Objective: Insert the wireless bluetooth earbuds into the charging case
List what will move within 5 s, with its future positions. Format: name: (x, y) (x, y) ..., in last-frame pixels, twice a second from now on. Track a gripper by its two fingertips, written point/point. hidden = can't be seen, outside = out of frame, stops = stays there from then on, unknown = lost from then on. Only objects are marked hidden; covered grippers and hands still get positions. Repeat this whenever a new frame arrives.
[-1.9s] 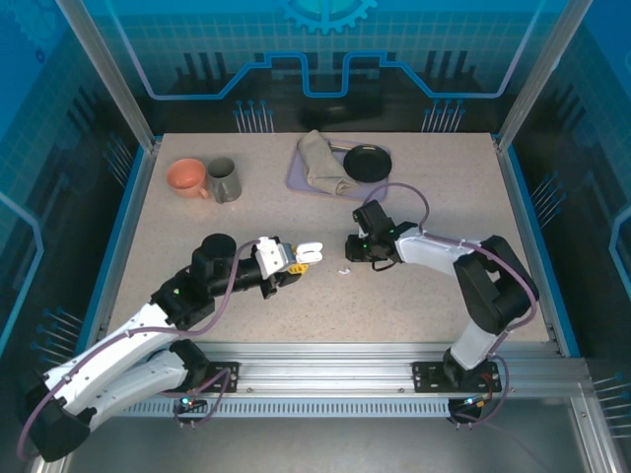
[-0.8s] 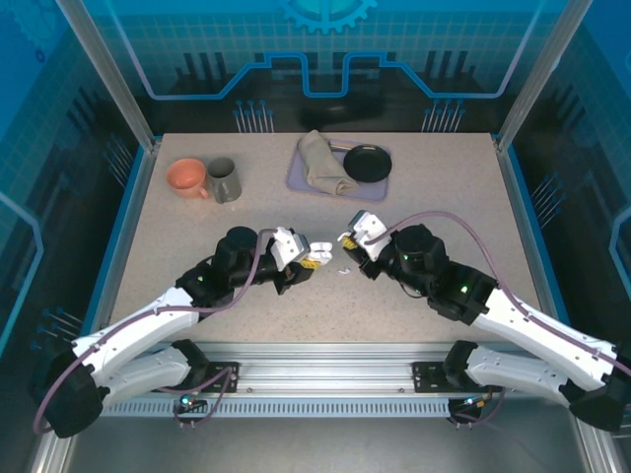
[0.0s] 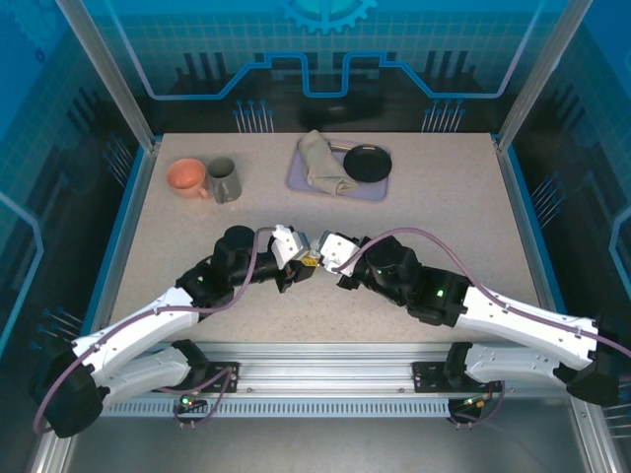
white charging case: (319, 252) (319, 252) (319, 252) (319, 252) (319, 251) (321, 248) (323, 243) (324, 239) (315, 238) (310, 239) (309, 242)
white earbud: hidden hidden hidden hidden hidden hidden hidden (330, 242) (322, 241) (316, 242) (315, 245)
robot's left gripper: (317, 254)/(320, 261) (317, 254)/(320, 261) (317, 254)/(320, 261) (316, 255)/(320, 262) (315, 258)/(318, 265) (319, 250)/(322, 257) (320, 249)/(323, 256) (322, 243)/(325, 251) (313, 240)/(316, 249) (305, 243)/(309, 251) (305, 245)/(309, 254)
robot's right gripper: (324, 249)/(329, 241) (320, 250)/(324, 242) (321, 251)/(325, 243) (319, 254)/(323, 246) (317, 257)/(321, 248) (315, 251)/(319, 241) (316, 250)/(320, 238) (329, 248)/(341, 220) (363, 235)/(386, 223) (355, 271)/(372, 273) (336, 266)/(354, 269)

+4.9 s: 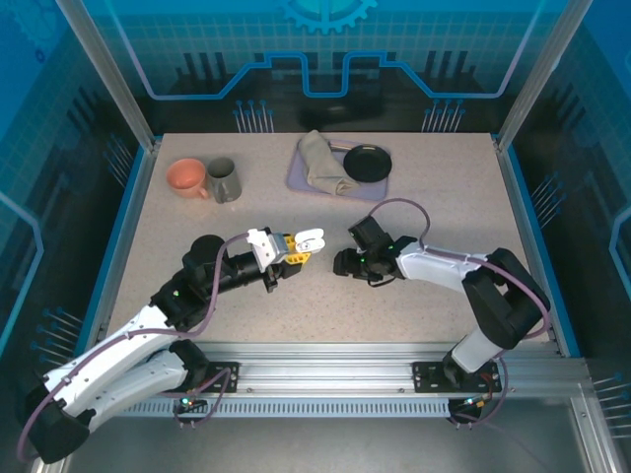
white earbud: hidden (344, 271) (340, 272) (327, 266) (322, 265) (321, 265) (321, 265) (321, 265) (321, 265) (321, 265) hidden
robot's right gripper: (339, 268)/(357, 272) (334, 266)/(353, 270) (332, 269)/(351, 272) (315, 260)/(334, 262) (309, 259)/(328, 258) (318, 259)/(332, 260) (320, 261)/(330, 262) (322, 262)/(330, 262) (321, 262)/(330, 262) (324, 264)/(330, 264) (325, 269)/(338, 268)

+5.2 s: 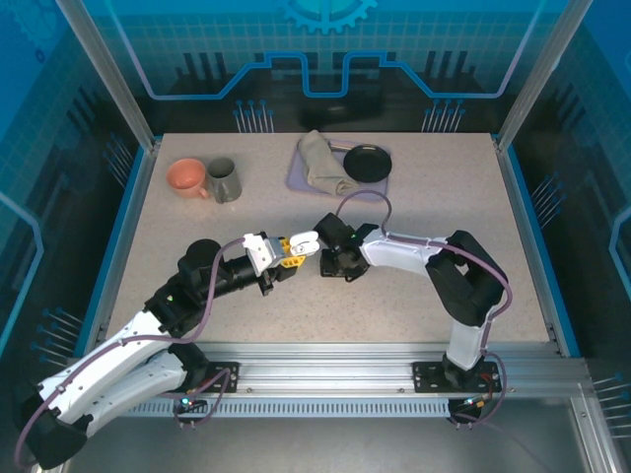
white charging case: (305, 243) (303, 244) (303, 244) (302, 244) (301, 245) (301, 245) (301, 245) (305, 244) (313, 237) (318, 230) (318, 229)
white earbud: (311, 246) (309, 247) (309, 247) (308, 247) (308, 248) (308, 248) (308, 248) (312, 247) (320, 240) (325, 232) (325, 231)
robot's left gripper: (300, 248)/(304, 256) (298, 248)/(302, 256) (298, 248)/(302, 257) (297, 248)/(301, 257) (297, 249)/(301, 257) (296, 250)/(300, 258) (296, 249)/(300, 258) (301, 249)/(305, 256) (309, 243)/(313, 250) (315, 232)/(319, 239) (315, 233)/(319, 240)
robot's right gripper: (328, 271)/(341, 271) (323, 271)/(335, 273) (318, 269)/(330, 270) (316, 267)/(327, 267) (317, 265)/(325, 266) (318, 265)/(323, 265) (327, 259)/(332, 259) (352, 231)/(358, 229) (365, 211)/(370, 205) (346, 216)/(350, 208) (330, 223)/(333, 215)

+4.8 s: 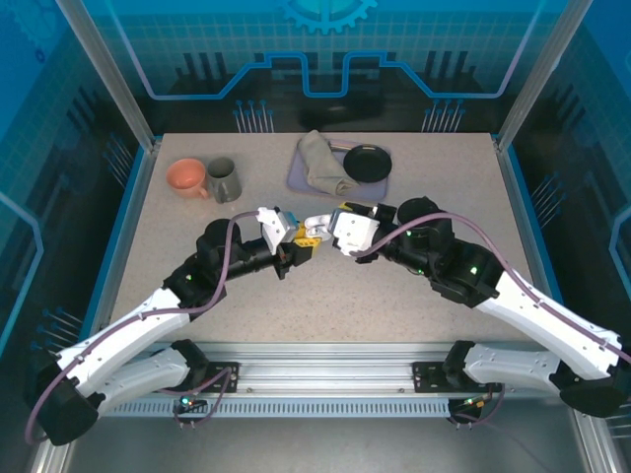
robot's right gripper: (335, 220)/(337, 212) (330, 223)/(332, 215) (329, 224)/(331, 216) (327, 231)/(328, 222) (326, 235)/(328, 226) (322, 245)/(324, 232) (336, 241)/(346, 207) (350, 199)/(377, 171) (336, 200)/(352, 193) (330, 223)/(336, 213) (328, 235)/(331, 222)

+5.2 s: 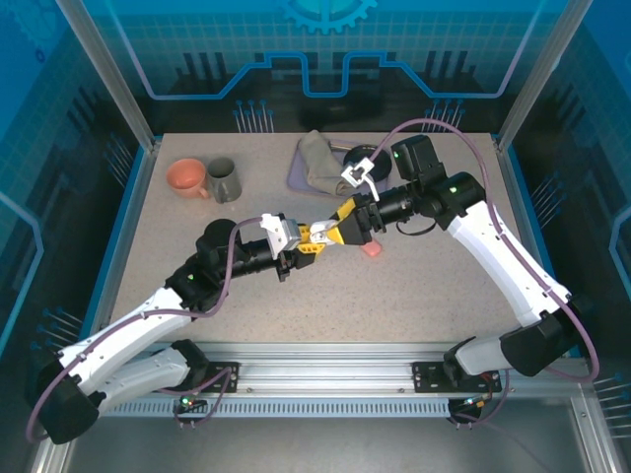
white charging case: (323, 234) (325, 236) (325, 240) (324, 244) (325, 245) (325, 246) (329, 249) (332, 258) (331, 274) stops
robot's left gripper: (320, 236)/(324, 244) (322, 236)/(325, 245) (320, 237)/(323, 245) (320, 243)/(323, 252) (321, 243)/(323, 252) (322, 245)/(324, 254) (312, 227)/(324, 264) (281, 217)/(304, 258) (274, 213)/(300, 251) stops
robot's right gripper: (329, 236)/(332, 223) (334, 240)/(337, 223) (354, 264)/(359, 223) (344, 267)/(341, 232) (334, 263)/(331, 241) (330, 254)/(329, 244) (333, 252)/(333, 244) (332, 260)/(334, 257) (332, 276)/(336, 275) (330, 279)/(334, 279) (327, 279)/(339, 279)

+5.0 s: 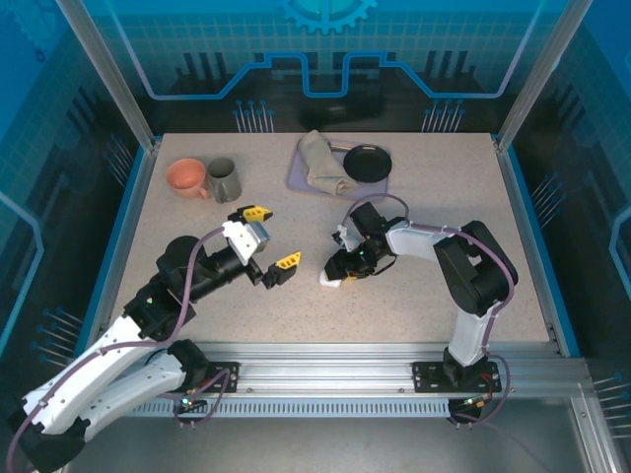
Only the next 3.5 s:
robot's left gripper: (272, 215)/(299, 252) (272, 212)/(300, 247) (239, 197)/(275, 211) (203, 220)/(241, 221) (210, 232)/(244, 235) (213, 219)/(246, 223) stops
robot's right gripper: (327, 279)/(339, 279) (341, 272)/(357, 270) (402, 221)/(430, 217) (431, 242)/(466, 242) (423, 229)/(457, 227) (411, 223)/(444, 218) (405, 221)/(437, 215) (405, 221)/(438, 215)

